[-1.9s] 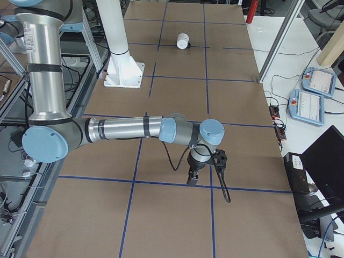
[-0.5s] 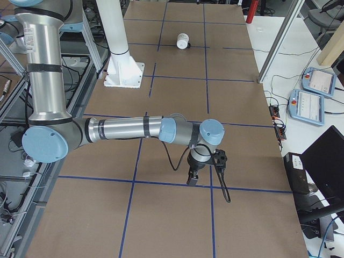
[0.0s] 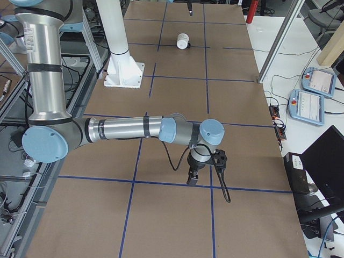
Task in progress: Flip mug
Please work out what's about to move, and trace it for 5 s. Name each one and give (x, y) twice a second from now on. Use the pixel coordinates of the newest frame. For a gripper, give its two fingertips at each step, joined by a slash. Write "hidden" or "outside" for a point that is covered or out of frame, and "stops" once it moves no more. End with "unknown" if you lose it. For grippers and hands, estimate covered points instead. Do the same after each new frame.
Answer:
white mug with black handle: (183, 41) (183, 41) (183, 42) (182, 42) (184, 41) (186, 41) (188, 43) (190, 49) (192, 56) (190, 61) (185, 67)
robot's left gripper: (189, 16)/(189, 18) (182, 30)/(183, 28) (181, 38)/(181, 33) (182, 43)/(182, 37) (183, 44)/(183, 40) (184, 41)/(184, 41) (187, 40)/(187, 40) (192, 47)/(192, 47) (197, 57)/(197, 57) (189, 70)/(189, 71) (182, 75)/(182, 75)

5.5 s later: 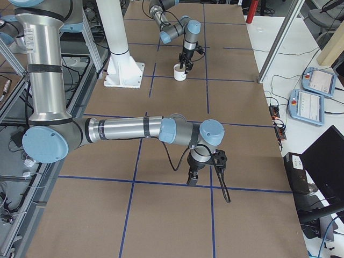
robot's left gripper: (179, 70)/(183, 75) (184, 44)/(187, 49) (194, 19)/(192, 24) outside/(191, 0) outside outside outside stops

